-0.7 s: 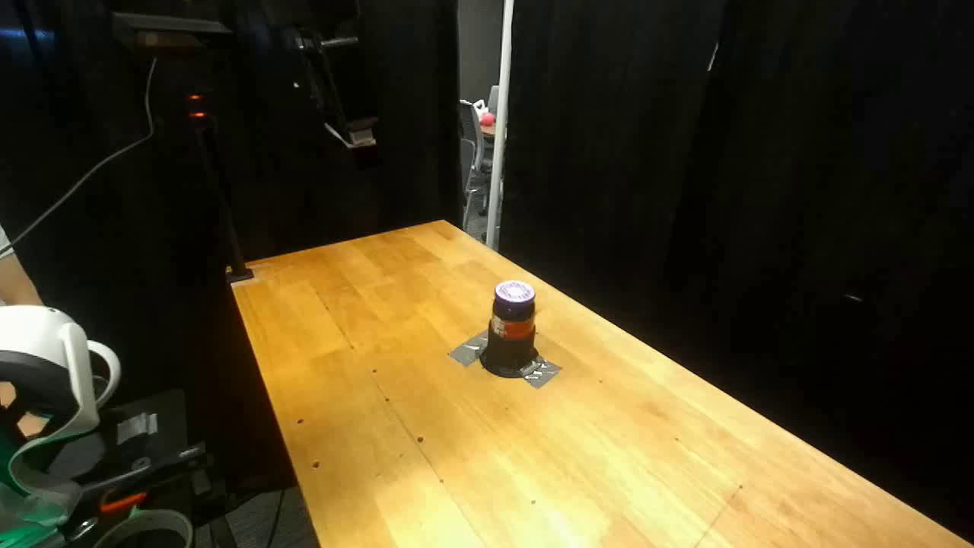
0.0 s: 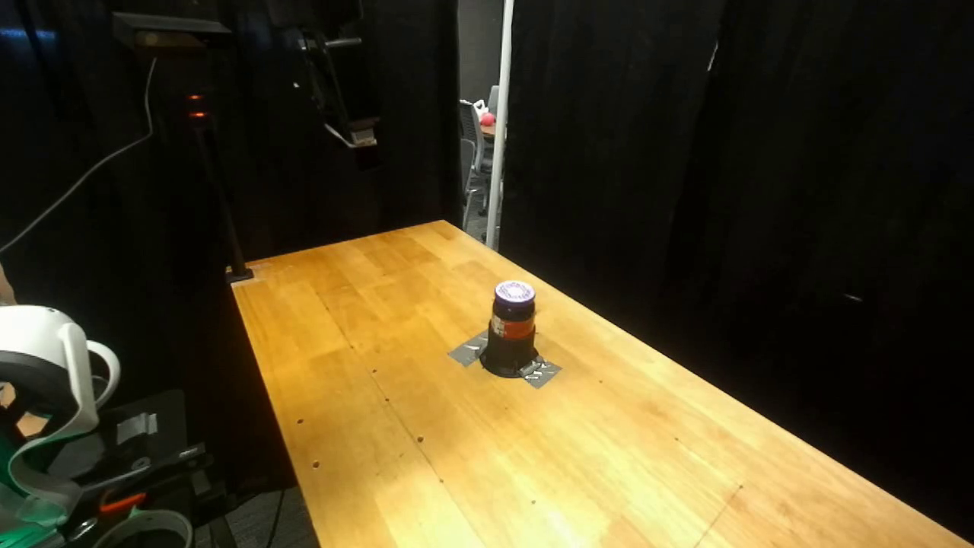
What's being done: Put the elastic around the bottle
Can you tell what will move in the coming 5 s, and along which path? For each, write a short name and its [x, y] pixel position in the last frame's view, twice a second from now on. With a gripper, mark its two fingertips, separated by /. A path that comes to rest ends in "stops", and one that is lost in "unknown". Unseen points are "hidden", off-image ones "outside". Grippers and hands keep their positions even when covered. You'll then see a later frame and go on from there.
thin elastic band: hidden hidden hidden [514, 275] [529, 298] [532, 310] [525, 311] [515, 311] [504, 313] stops
gripper: [373, 169]/[350, 149] [412, 219]/[385, 198] [494, 267]/[465, 249] [531, 286]/[502, 265] [545, 309]/[516, 287] [549, 322]/[520, 298] [542, 324]/[515, 298] [528, 323]/[499, 297] [509, 337]/[480, 309] [501, 338]/[481, 318] [482, 321]/[479, 317]

